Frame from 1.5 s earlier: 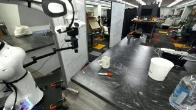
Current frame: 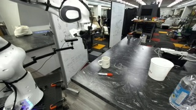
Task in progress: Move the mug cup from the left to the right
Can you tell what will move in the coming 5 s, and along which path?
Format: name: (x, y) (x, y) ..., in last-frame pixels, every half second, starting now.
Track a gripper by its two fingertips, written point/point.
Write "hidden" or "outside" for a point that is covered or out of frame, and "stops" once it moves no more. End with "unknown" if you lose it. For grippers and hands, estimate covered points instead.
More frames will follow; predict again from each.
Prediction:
white mug: (105, 62) (105, 62) (105, 62) (105, 62) (105, 62) (108, 63) (118, 63) (122, 68) (123, 71) stops
gripper: (89, 53)/(86, 49) (103, 56)/(99, 52) (108, 61)/(104, 57) (108, 63)/(105, 60) (108, 62)/(107, 61) (111, 62)/(110, 62) (122, 61)/(122, 61) (126, 68)/(125, 67) (127, 70)/(127, 70) (128, 66)/(125, 64) (122, 53)/(118, 49)

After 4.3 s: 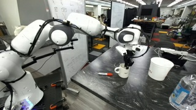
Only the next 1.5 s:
gripper: (127, 69)/(126, 67) (125, 57)/(121, 53) (116, 48)/(113, 45) (104, 53)/(101, 50)

